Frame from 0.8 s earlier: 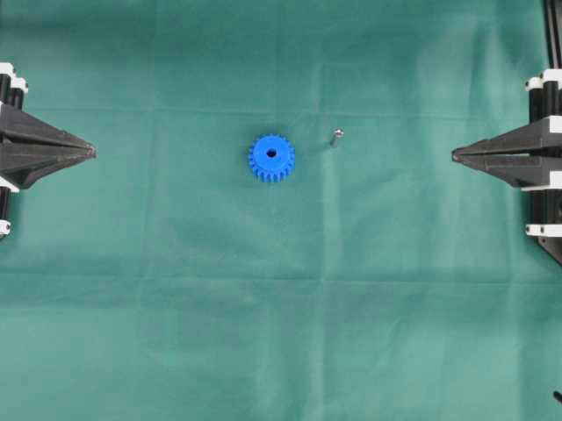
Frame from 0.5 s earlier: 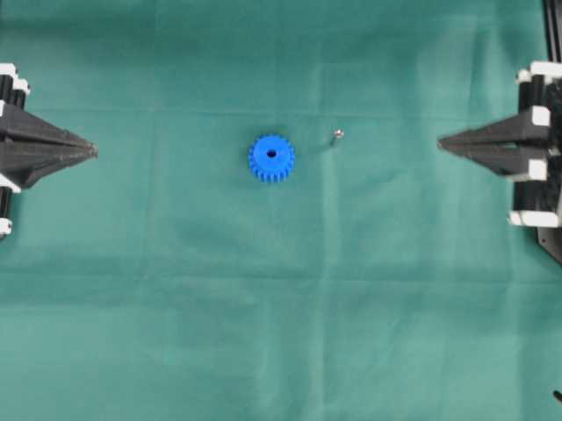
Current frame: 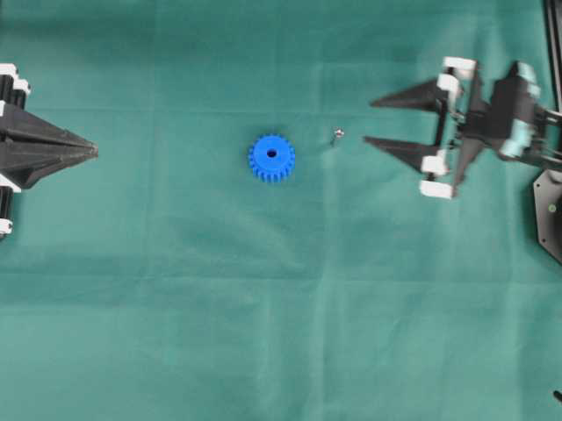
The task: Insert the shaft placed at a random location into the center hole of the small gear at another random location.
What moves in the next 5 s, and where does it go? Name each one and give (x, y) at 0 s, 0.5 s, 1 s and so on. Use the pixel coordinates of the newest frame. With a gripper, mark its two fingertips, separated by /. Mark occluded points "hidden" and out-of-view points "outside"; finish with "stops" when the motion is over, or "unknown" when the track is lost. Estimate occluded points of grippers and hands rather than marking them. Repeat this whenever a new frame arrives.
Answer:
small metal shaft: (336, 138) (336, 138) (336, 136) (336, 133) (337, 124) (336, 120) (284, 133) (272, 141) (264, 146) stops
robot's right gripper: (367, 143)/(377, 95) (336, 142)/(348, 106) (333, 144)/(345, 112) (333, 133)/(338, 119) (334, 126)/(339, 112) (336, 120)/(341, 105) (279, 134)/(283, 118) (258, 138)/(261, 122) (259, 148)/(263, 132) (257, 140)/(261, 124) (262, 145)/(265, 129)

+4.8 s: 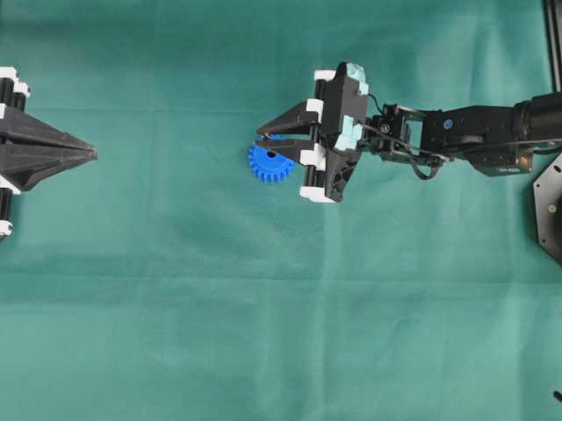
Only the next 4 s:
small metal shaft: (266, 142) (268, 146) (269, 150) (271, 154) stops
robot's right gripper: (260, 142)/(263, 126) (263, 150)/(267, 135) (263, 151)/(267, 136) (265, 155)/(269, 140) (266, 155)/(269, 140) (261, 170)/(273, 124) (258, 162)/(269, 113) (288, 163)/(298, 112) (360, 170)/(368, 117)

